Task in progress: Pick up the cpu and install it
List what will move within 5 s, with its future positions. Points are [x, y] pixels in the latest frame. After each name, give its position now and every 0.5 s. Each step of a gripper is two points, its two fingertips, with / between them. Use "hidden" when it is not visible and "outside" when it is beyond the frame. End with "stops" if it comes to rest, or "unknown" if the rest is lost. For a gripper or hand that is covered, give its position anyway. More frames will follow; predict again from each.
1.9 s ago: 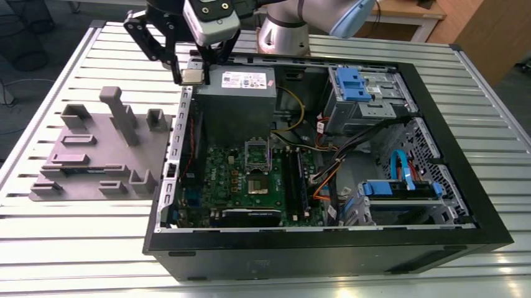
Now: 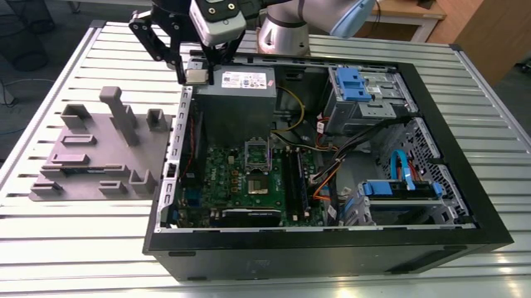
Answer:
silver square CPU chip: [197, 77] [198, 77] [200, 77] [201, 77] [203, 77] [203, 77] [204, 77] stops
gripper: [212, 84]/[186, 84] [213, 84]/[187, 84] [216, 84]/[191, 84] [217, 84]/[192, 84] [218, 84]/[193, 84] [219, 84]/[193, 84] [220, 84]/[194, 84] stops

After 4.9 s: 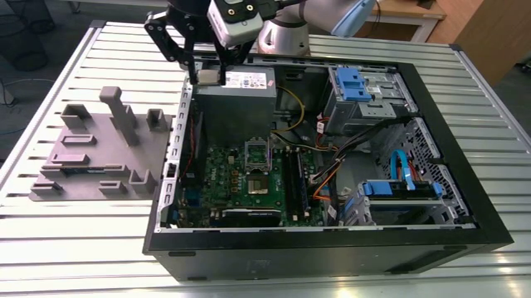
silver square CPU chip: [208, 77] [208, 79] [210, 81] [216, 81] [219, 83] [222, 85] [225, 86] [230, 86] [234, 87] stops
gripper: [223, 84]/[198, 84] [223, 88]/[198, 88] [225, 88]/[199, 88] [232, 88]/[206, 88] [235, 90]/[210, 89] [236, 93]/[211, 93] [241, 94]/[216, 93] [249, 94]/[224, 94] stops

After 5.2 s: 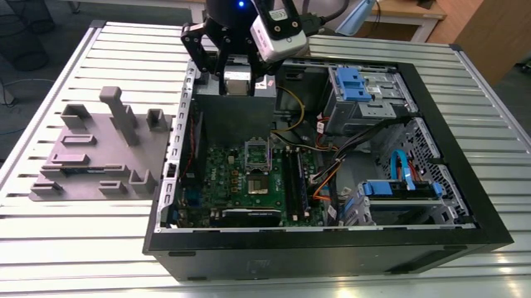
silver square CPU chip: [237, 87] [237, 90] [237, 94] [238, 98] [240, 102] [241, 106] [243, 110] [245, 115] [246, 120] [246, 124] [246, 128]
gripper: [251, 94]/[226, 94] [251, 96]/[226, 95] [251, 100]/[226, 100] [252, 105]/[227, 104] [255, 107]/[230, 107] [256, 111]/[231, 111] [259, 116]/[233, 116] [261, 122]/[236, 122] [261, 126]/[237, 126] [262, 131]/[237, 131] [262, 134]/[237, 134]

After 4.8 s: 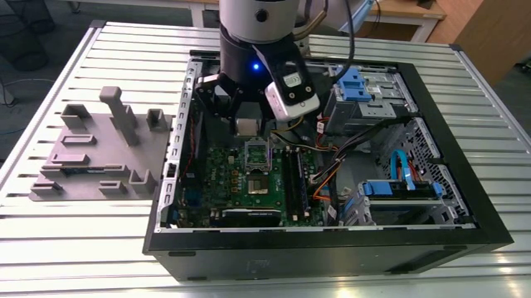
silver square CPU chip: [246, 127] [246, 129] [246, 130] [246, 130] [246, 131] [246, 132] [247, 136] stops
gripper: [261, 133]/[237, 133] [262, 136]/[237, 135] [261, 136]/[237, 136] [261, 136]/[237, 136] [261, 136]/[237, 136] [262, 137]/[237, 137] [262, 141]/[238, 141] stops

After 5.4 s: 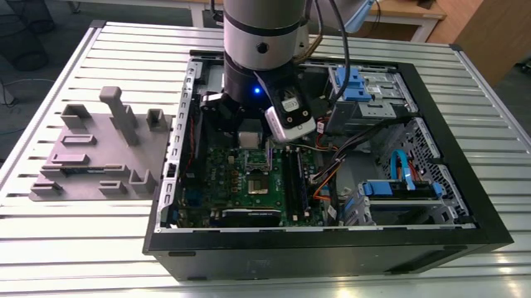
silver square CPU chip: [249, 140] [251, 144] [254, 147] [256, 150] [257, 154] [257, 160] [256, 166] [258, 169] [259, 171] stops
gripper: [263, 146]/[239, 145] [266, 149]/[243, 149] [268, 153]/[246, 153] [270, 156]/[248, 156] [271, 159]/[249, 159] [270, 163]/[249, 162] [270, 170]/[249, 170] [273, 174]/[252, 174] stops

